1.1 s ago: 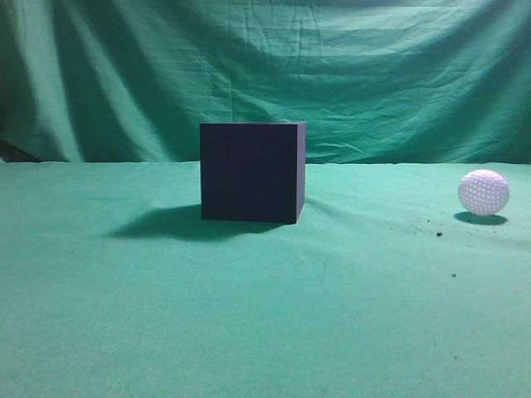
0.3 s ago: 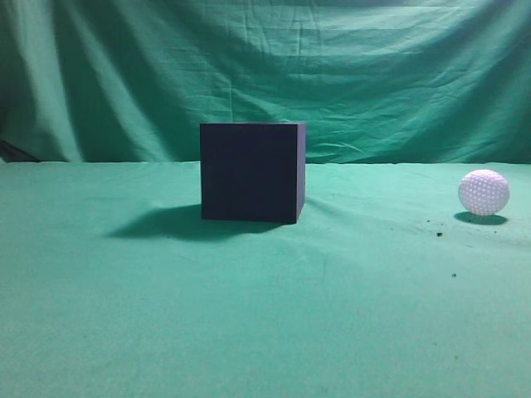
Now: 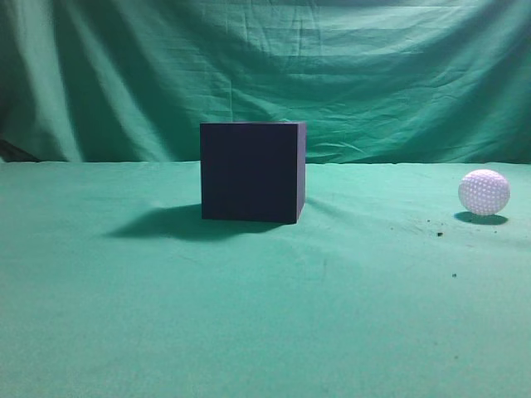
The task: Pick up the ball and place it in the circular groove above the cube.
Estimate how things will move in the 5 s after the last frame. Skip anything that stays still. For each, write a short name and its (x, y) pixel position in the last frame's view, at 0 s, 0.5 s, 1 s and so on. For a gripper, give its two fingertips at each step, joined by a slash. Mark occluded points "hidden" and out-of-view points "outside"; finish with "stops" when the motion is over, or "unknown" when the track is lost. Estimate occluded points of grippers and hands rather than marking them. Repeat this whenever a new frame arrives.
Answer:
white dimpled ball: (484, 192) (484, 192) (484, 192) (484, 192) (484, 192) (484, 192) (444, 154) (374, 84) (294, 90) (258, 122) (258, 123)
robot's right gripper: outside outside outside outside (487, 126)/(513, 125) (457, 193)/(508, 187) (464, 205)/(494, 201) (376, 100)/(403, 99) (241, 96)/(270, 97) (232, 117)/(274, 116) outside

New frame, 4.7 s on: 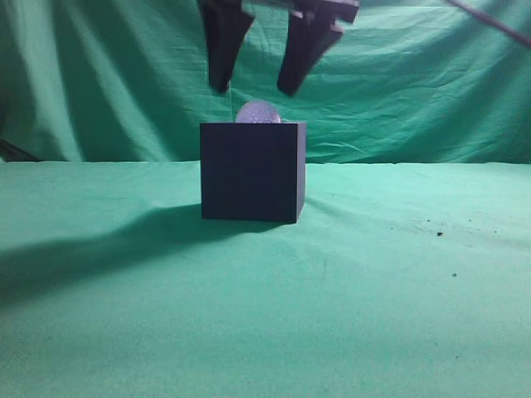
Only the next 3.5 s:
robot's right gripper: (229, 87)/(276, 89) outside outside outside stops

